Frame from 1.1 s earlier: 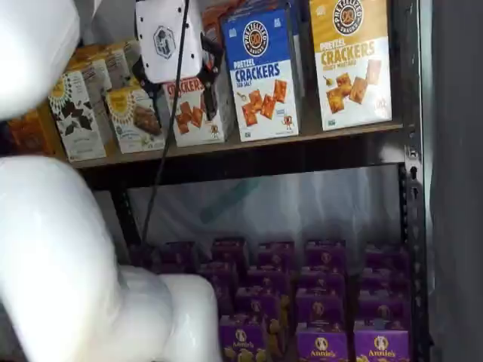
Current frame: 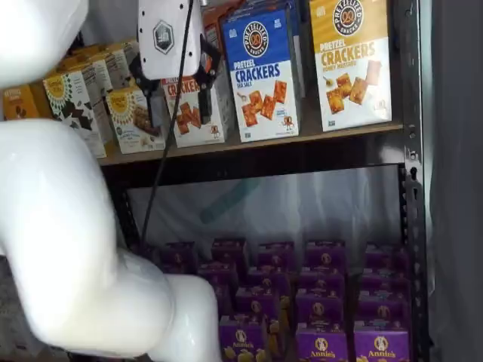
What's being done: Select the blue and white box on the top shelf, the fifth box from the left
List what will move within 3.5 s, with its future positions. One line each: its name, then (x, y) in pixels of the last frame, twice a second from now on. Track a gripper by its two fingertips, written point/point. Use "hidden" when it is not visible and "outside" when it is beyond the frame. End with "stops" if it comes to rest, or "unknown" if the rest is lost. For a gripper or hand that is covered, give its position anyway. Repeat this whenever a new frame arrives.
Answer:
robot gripper: (152, 127)/(205, 124) (155, 127)/(207, 124) (158, 126)/(210, 123) (162, 124)/(212, 119) (169, 119)/(217, 112) (180, 112)/(226, 105) (194, 94)/(241, 88) (209, 85)/(255, 77)

